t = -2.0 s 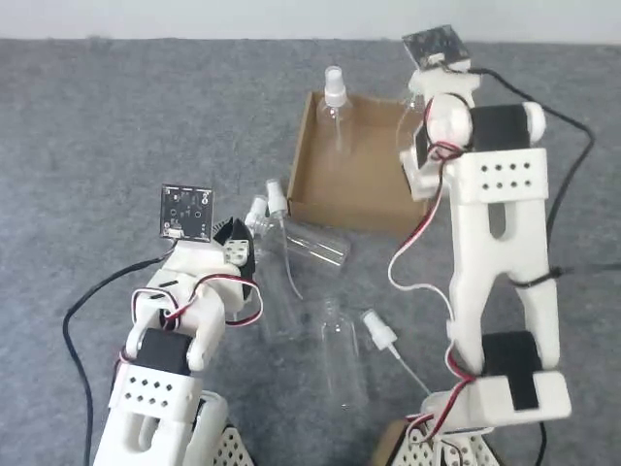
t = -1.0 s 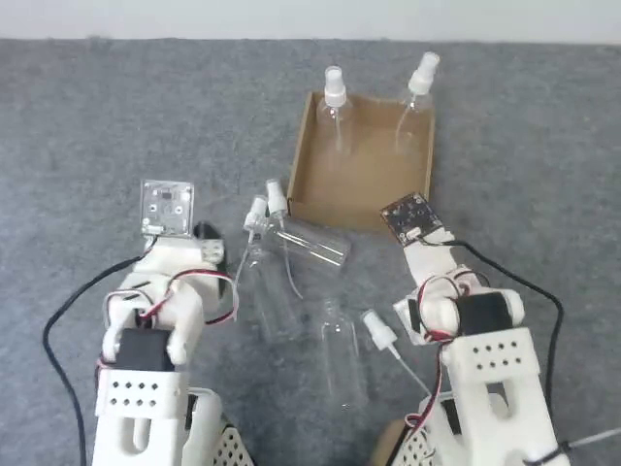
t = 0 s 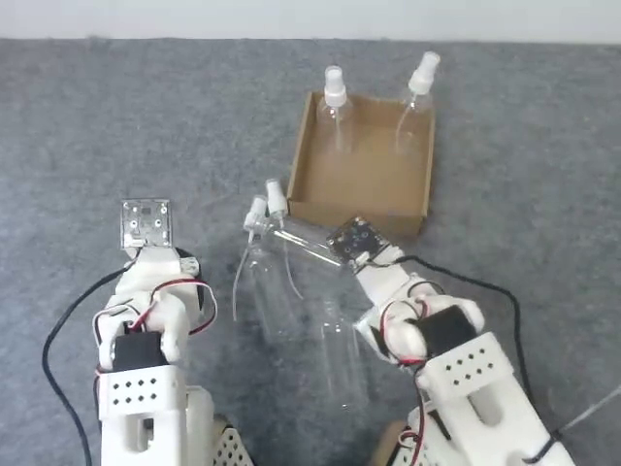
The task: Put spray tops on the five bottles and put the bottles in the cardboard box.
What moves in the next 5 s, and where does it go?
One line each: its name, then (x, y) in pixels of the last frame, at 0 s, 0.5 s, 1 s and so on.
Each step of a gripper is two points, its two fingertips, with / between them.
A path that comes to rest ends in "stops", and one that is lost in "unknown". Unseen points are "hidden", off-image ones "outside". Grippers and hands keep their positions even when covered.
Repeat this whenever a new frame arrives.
white spray top with tube: hidden hidden hidden hidden hidden (348, 274) (255, 221) (222, 221) (226, 219) stops
left gripper: (168, 249)/(176, 248) (168, 249)/(176, 248) (168, 249)/(176, 248) (168, 249)/(176, 248) (168, 249)/(176, 248) (163, 248)/(171, 247) (139, 247)/(147, 245) (115, 254)/(123, 252) (115, 254)/(123, 252) (114, 252)/(121, 250) (112, 247)/(120, 245)
right gripper: (376, 335)/(402, 316) (372, 339)/(394, 321) (371, 340)/(393, 322) (374, 337)/(388, 326) (387, 292)/(400, 284) (337, 247)/(352, 240) (248, 203)/(263, 199) (214, 202)/(231, 198) (216, 202)/(238, 197) (223, 209)/(248, 200) (255, 240)/(280, 225)

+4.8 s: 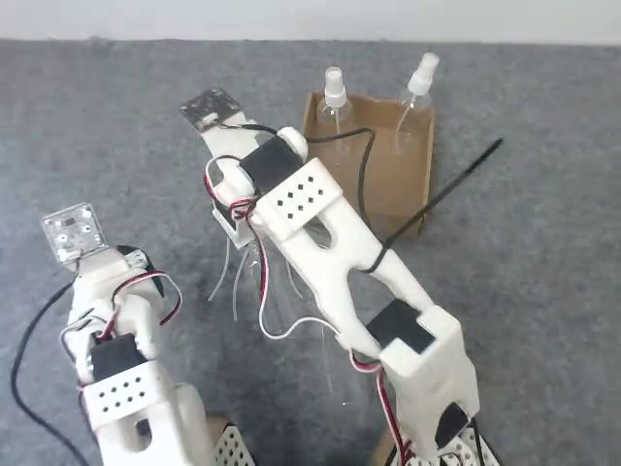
clear plastic bottle: (342, 356) (342, 356) (342, 356) (342, 356) (365, 353) (423, 346) (493, 348) (539, 352) (546, 350) hidden hidden
right gripper: (231, 218)/(255, 204) (291, 272)/(317, 256) (338, 320)/(366, 302) (329, 344)/(360, 326) (347, 352)/(380, 335) (404, 334)/(439, 324) (474, 328)/(509, 320) (520, 325)/(555, 318) (528, 322)/(563, 318) (532, 317)/(566, 313) (529, 315)/(562, 305)

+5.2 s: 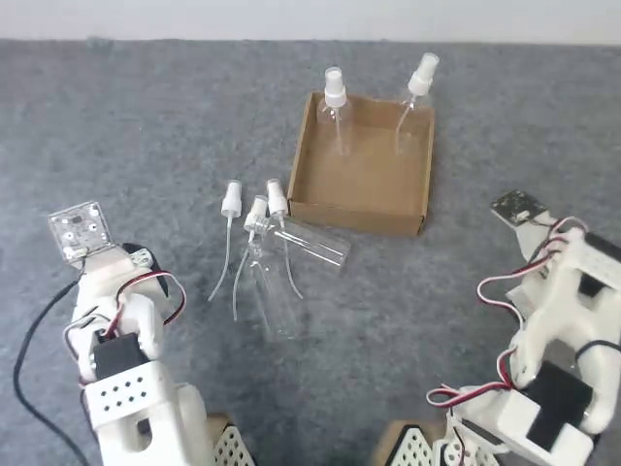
white spray top with tube: (229, 217) (229, 217) (229, 217) (229, 217) (229, 217) (229, 217) (215, 239) (201, 260) (195, 282) (195, 282) (171, 235)
left gripper: (116, 246)/(124, 244) (132, 247)/(141, 245) (147, 248)/(158, 247) (163, 249)/(175, 249) (192, 202)/(219, 204) (215, 198)/(238, 199) (207, 218)/(227, 220) (198, 239)/(216, 241) (191, 259)/(209, 261) (191, 259)/(209, 261) (160, 206)/(180, 206)
right gripper: (528, 315)/(561, 303) (524, 313)/(558, 302) (520, 312)/(554, 302) (516, 311)/(551, 301) (516, 311)/(551, 301) (516, 311)/(551, 301) (519, 310)/(552, 301) (522, 309)/(553, 301) (523, 313)/(553, 305) (520, 313)/(551, 305) (448, 252)/(481, 238)

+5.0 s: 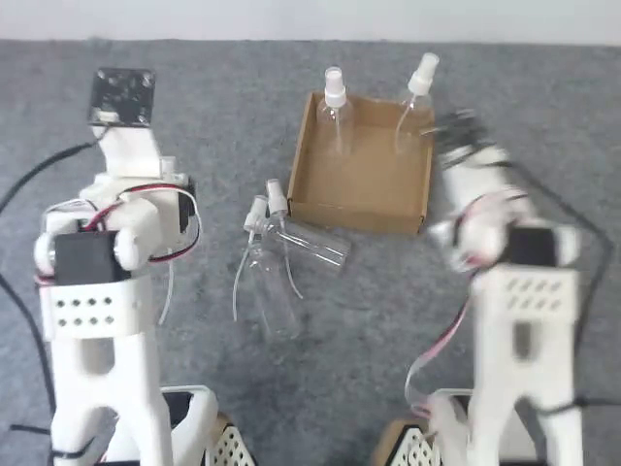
white spray top with tube: (171, 235) (131, 186) (138, 142) (173, 146) (199, 166) (220, 184) (241, 215) (252, 229) (254, 228) (264, 222) (283, 192)
clear plastic bottle: hidden hidden (258, 273) (255, 272) (254, 272) (259, 267) (262, 268) (263, 269) (264, 269) (269, 264) (286, 235)
left gripper: (160, 206)/(180, 206) (111, 168)/(143, 157) (114, 125)/(154, 113) (152, 128)/(192, 119) (182, 147)/(216, 141) (205, 165)/(237, 163) (224, 166)/(260, 170) (195, 151)/(235, 155) (204, 167)/(229, 171) (211, 178)/(231, 182) (180, 193)/(209, 200)
right gripper: (448, 252)/(481, 238) (303, 279)/(334, 249) (234, 287)/(260, 246) (225, 288)/(250, 248) (223, 288)/(248, 249) (228, 277)/(259, 238) (232, 271)/(266, 233) (233, 267)/(268, 232) (234, 266)/(270, 231) (240, 260)/(279, 226) (259, 229)/(300, 198)

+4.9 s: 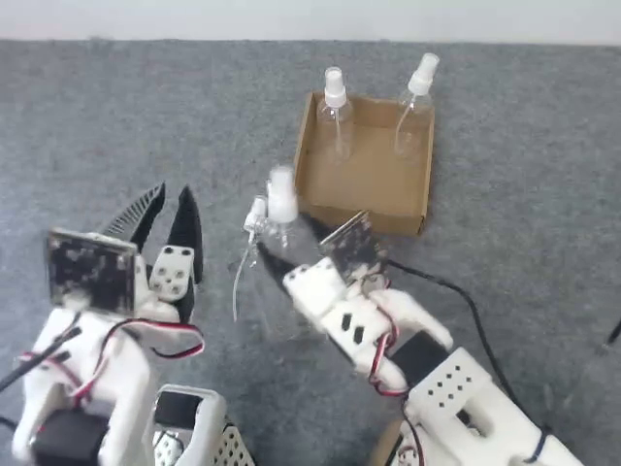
white spray top with tube: (282, 206) (285, 135) (309, 148) (348, 138) (358, 121) hidden hidden hidden hidden hidden hidden
clear plastic bottle: (286, 248) (286, 183) (296, 179) (322, 155) (340, 148) hidden hidden hidden hidden hidden hidden
left gripper: (164, 183)/(186, 185) (243, 233)/(302, 258) (233, 221)/(295, 239) (224, 211)/(289, 224) (181, 213)/(200, 216) (172, 213)/(178, 214) stops
right gripper: (259, 243)/(299, 212) (257, 174)/(304, 146) (270, 173)/(313, 147) (300, 152)/(341, 130) (323, 140)/(360, 130) (317, 155)/(352, 145) (314, 163)/(349, 152) (312, 164)/(347, 153) (307, 166)/(345, 154) (304, 166)/(345, 153) (301, 167)/(344, 152)

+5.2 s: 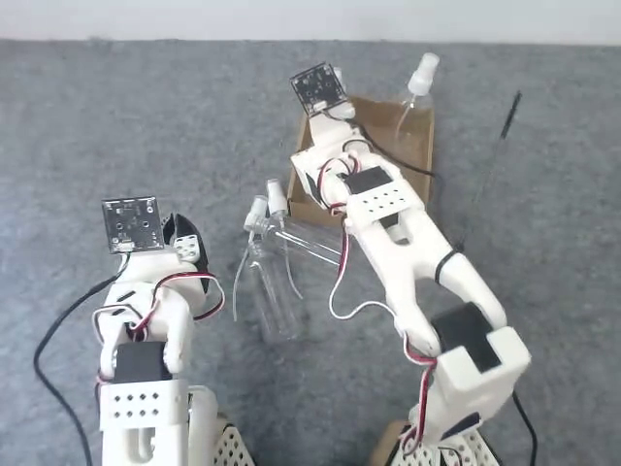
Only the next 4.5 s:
clear plastic bottle: (273, 294) (273, 294) (273, 294) (273, 294) (273, 294) (268, 296) (262, 299) (248, 307) stops
right gripper: (300, 167)/(343, 151) (309, 154)/(353, 137) (317, 199)/(360, 177) (301, 264)/(335, 233) (292, 274)/(322, 240) (292, 279)/(318, 247) (294, 286)/(315, 258) (298, 300)/(318, 273) (381, 305)/(406, 286) (483, 308)/(515, 298)

